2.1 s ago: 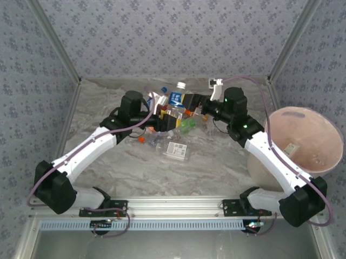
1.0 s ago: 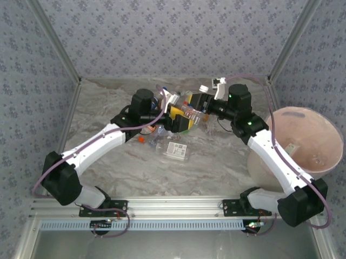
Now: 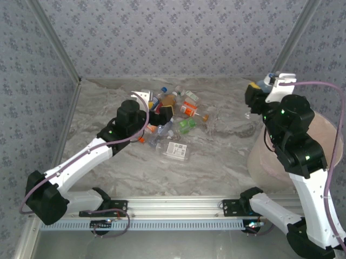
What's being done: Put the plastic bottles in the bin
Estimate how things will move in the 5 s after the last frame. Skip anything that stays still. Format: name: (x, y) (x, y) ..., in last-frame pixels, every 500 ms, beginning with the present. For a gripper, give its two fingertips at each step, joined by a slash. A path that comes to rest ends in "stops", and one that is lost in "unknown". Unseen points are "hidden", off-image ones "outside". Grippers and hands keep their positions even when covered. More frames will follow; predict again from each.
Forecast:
blue-label bottle with white cap: (259, 96) hidden hidden hidden hidden (283, 156) hidden hidden (283, 156) stops
robot's left gripper: (153, 104)/(170, 107) (155, 104)/(173, 107) (157, 103)/(175, 105) (162, 105)/(179, 106) (160, 107)/(177, 107) (146, 108)/(163, 103) (135, 116)/(151, 108) (122, 125)/(137, 113) stops
robot's right gripper: (253, 84)/(268, 85) (303, 96)/(321, 101) (302, 131)/(317, 138) (294, 144)/(313, 154) (290, 136)/(316, 150) (270, 111)/(293, 124) (208, 105)/(229, 102) (170, 143)/(182, 127) (173, 157)/(181, 140) (173, 158)/(180, 141) (174, 160)/(180, 144)

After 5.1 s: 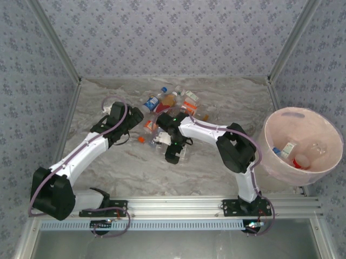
square clear bottle with white label: (173, 149) (174, 147) (180, 136) (197, 114) (233, 93) (283, 96) (318, 126) hidden hidden hidden hidden
robot's left gripper: (123, 126)/(137, 114) (123, 126)/(137, 114) (123, 127)/(138, 115) (124, 128)/(138, 116) (125, 128)/(139, 117) (125, 129)/(140, 117) (129, 126)/(143, 115) (131, 125)/(145, 114) (131, 125)/(145, 115) (129, 125)/(144, 115) (129, 127)/(144, 119)
robot's right gripper: (174, 160)/(180, 144) (173, 157)/(178, 143) (179, 149)/(186, 135) (192, 126)/(205, 114) (223, 98)/(243, 91) (272, 96)/(296, 100) (303, 130)/(326, 141) (303, 142)/(328, 158) (302, 140)/(328, 156) (289, 130)/(315, 145) (249, 104)/(270, 111)

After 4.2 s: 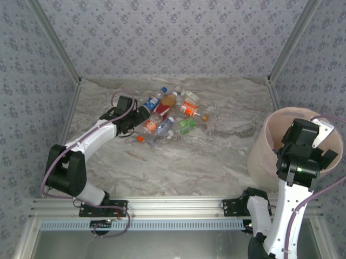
clear bottle with bright orange cap: (150, 126) (150, 126) (150, 126) (150, 126) (149, 125) (151, 124) (155, 119) (166, 116) (178, 114) (184, 113) (199, 108)
robot's left gripper: (130, 125)/(145, 115) (129, 125)/(144, 115) (131, 129)/(147, 124) (139, 130)/(153, 131) (139, 133)/(151, 134) (141, 135)/(150, 135) (142, 132)/(151, 132) (167, 125)/(173, 127) (180, 124)/(184, 126) (182, 124)/(187, 127) (177, 119)/(187, 124)
robot's right gripper: (300, 135)/(327, 152) (277, 120)/(302, 134) (232, 101)/(252, 103) (213, 102)/(235, 99) (213, 102)/(235, 99) (209, 104)/(231, 101) (205, 106)/(226, 104) (188, 105)/(205, 102) (177, 111)/(191, 107) (178, 109)/(185, 108) (192, 104)/(200, 103)

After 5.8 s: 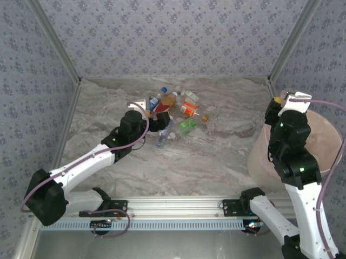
blue-tinted bottle with white cap: (164, 132) (164, 132) (164, 132) (164, 132) (164, 132) (164, 132) (164, 131) (164, 130) (164, 127) (163, 117) (162, 103)
robot's left gripper: (150, 114)/(167, 113) (139, 120)/(157, 115) (132, 125)/(149, 119) (138, 129)/(155, 126) (149, 133)/(166, 135) (151, 138)/(167, 142) (152, 140)/(165, 144) (154, 140)/(164, 143) (154, 138)/(162, 140) (154, 130)/(162, 131) (161, 117)/(167, 118)
robot's right gripper: (279, 99)/(293, 104) (290, 125)/(304, 131) (283, 137)/(304, 145) (277, 126)/(304, 137) (266, 117)/(292, 126) (249, 113)/(273, 115) (248, 113)/(271, 115) (240, 112)/(261, 110) (196, 113)/(214, 107) (188, 105)/(208, 103) (184, 99)/(201, 99)

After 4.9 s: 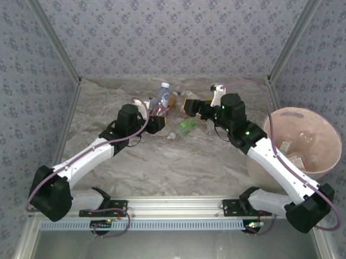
blue-tinted bottle with white cap: (161, 104) (169, 103) (177, 103) (185, 101) (194, 99) (229, 96) (277, 104) (308, 117) (310, 134) (312, 151) (313, 158)
robot's left gripper: (158, 118)/(165, 119) (170, 115)/(174, 116) (177, 120)/(179, 121) (179, 117)/(181, 119) (179, 115)/(184, 121) (160, 115)/(173, 116) (155, 120)/(169, 117) (158, 118)/(173, 114) (161, 118)/(176, 114) (158, 116)/(173, 112) (158, 117)/(173, 114)
robot's right gripper: (187, 101)/(205, 101) (178, 97)/(192, 99) (172, 93)/(183, 94) (177, 91)/(183, 91) (190, 87)/(197, 87) (228, 82)/(240, 82) (280, 92)/(296, 95) (307, 107)/(323, 111) (319, 120)/(333, 125) (315, 134)/(340, 144) (291, 115)/(319, 126)

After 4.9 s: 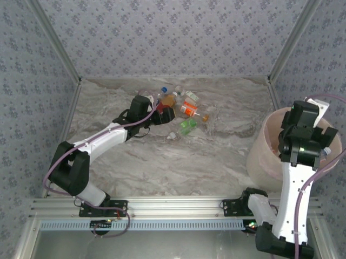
green-label bottle: (185, 127) (185, 127) (185, 127) (184, 126) (181, 126) (177, 127) (173, 125) (170, 118) (170, 114) (172, 114) (181, 113)
robot's left gripper: (158, 117)/(173, 113) (162, 121)/(179, 121) (169, 126)/(184, 132) (173, 124)/(185, 134) (178, 124)/(186, 131) (171, 129)/(178, 134) (165, 128)/(173, 133) (161, 117)/(170, 121) (164, 116)/(173, 121) (166, 115)/(175, 119) (164, 112)/(180, 118)
robot's right gripper: (299, 119)/(327, 131) (256, 100)/(282, 107) (221, 97)/(241, 100) (214, 95)/(235, 98) (218, 95)/(240, 98) (210, 97)/(230, 100) (201, 98)/(219, 102) (186, 98)/(201, 103) (169, 102)/(179, 108) (171, 102)/(177, 106) (178, 101)/(185, 104)

